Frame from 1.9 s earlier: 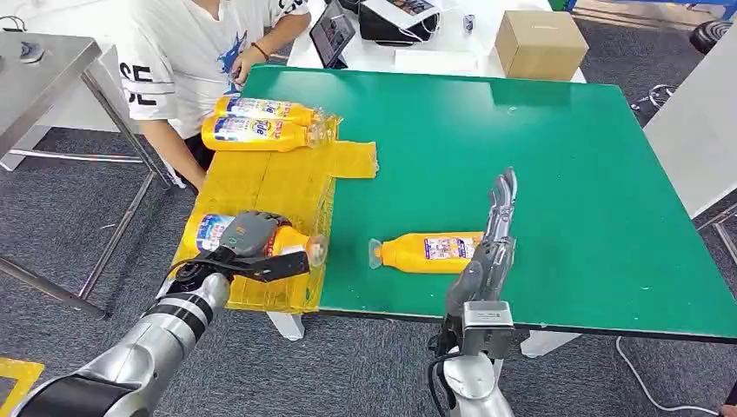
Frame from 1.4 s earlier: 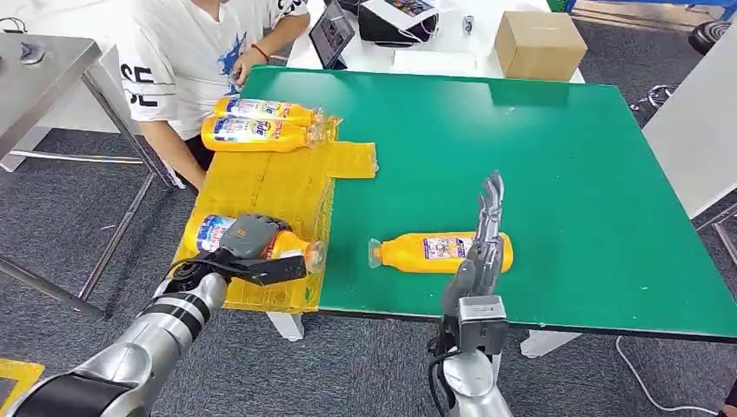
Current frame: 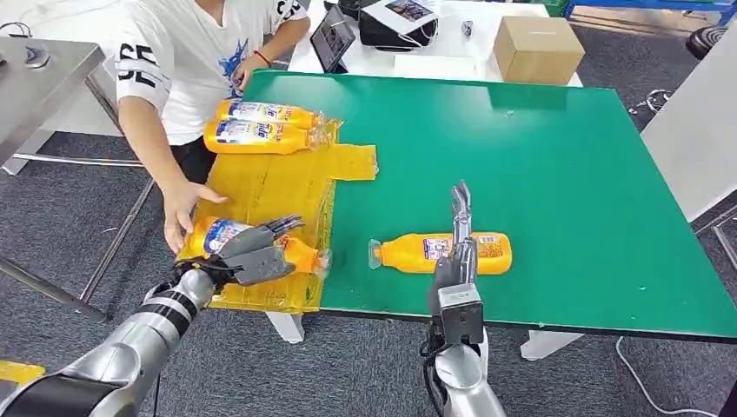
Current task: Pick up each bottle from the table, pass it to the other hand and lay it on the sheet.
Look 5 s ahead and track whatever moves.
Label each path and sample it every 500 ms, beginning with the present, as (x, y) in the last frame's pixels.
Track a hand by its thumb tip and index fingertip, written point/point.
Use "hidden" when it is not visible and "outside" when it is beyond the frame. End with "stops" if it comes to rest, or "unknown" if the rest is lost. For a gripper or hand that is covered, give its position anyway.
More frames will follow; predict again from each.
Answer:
orange detergent bottle: (258, 247) (258, 230) (251, 161) stops
orange detergent bottle: (443, 252) (443, 252) (443, 252) (445, 252) (444, 242) (442, 233) (427, 220) (425, 200) (405, 208) (379, 223) (334, 255)
left robot hand: (290, 270)/(302, 221) (249, 211)/(206, 157) (234, 208)/(162, 158) (246, 215)/(180, 161) (264, 223)/(207, 165) (277, 228)/(227, 169) (286, 235)/(239, 177) (290, 241)/(244, 183) (309, 250)/(271, 194) (333, 260)/(302, 205) (355, 271)/(343, 202)
right robot hand: (442, 260)/(456, 188) (392, 257)/(423, 201) (435, 244)/(461, 202) (446, 263)/(465, 212) (462, 271)/(472, 213) (469, 270)/(473, 215) (446, 259)/(459, 217) (444, 247)/(459, 201) (423, 260)/(443, 209) (395, 277)/(421, 225) (347, 311)/(375, 253)
human hand on the left: (227, 199)/(190, 232) (222, 194)/(194, 223) (208, 124)/(207, 150) (185, 68)/(176, 72) (180, 49)/(169, 45) (185, 52)/(172, 48) (196, 56)/(202, 57) (201, 55)/(213, 56) (208, 52)/(221, 51) (217, 49)/(231, 46) (222, 47)/(236, 43)

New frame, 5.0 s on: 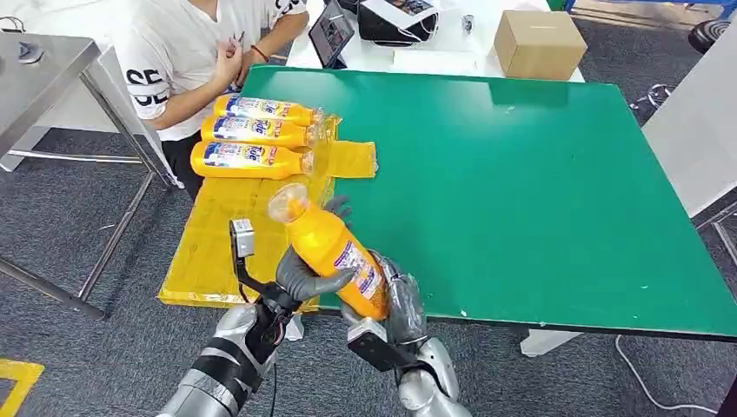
orange detergent bottle: (334, 255) (330, 267) (330, 275) (329, 270) (308, 240) (275, 199) (254, 202) (236, 217) (245, 242) (249, 242) (253, 242)
left robot hand: (355, 271)/(343, 202) (351, 282)/(346, 212) (350, 292)/(348, 235) (350, 289)/(348, 240) (334, 255)/(314, 215) (308, 207)/(259, 181) (285, 216)/(257, 182) (263, 240)/(268, 192) (268, 264)/(280, 223) (282, 271)/(293, 224) (298, 281)/(310, 226)
right robot hand: (347, 311)/(375, 253) (337, 318)/(360, 264) (333, 322)/(357, 272) (329, 319)/(354, 255) (329, 309)/(346, 239) (333, 299)/(337, 235) (386, 287)/(405, 206) (451, 274)/(492, 172) (456, 268)/(488, 173) (447, 264)/(470, 176) (439, 260)/(455, 180)
human hand on the left: (222, 47)/(236, 43) (221, 47)/(235, 42) (222, 48)/(237, 44) (223, 48)/(239, 46) (224, 49)/(240, 46) (225, 50)/(241, 47) (225, 50)/(240, 47) (223, 50)/(238, 47) (274, 28)/(294, 38) (291, 34)/(313, 44) (309, 41)/(330, 52)

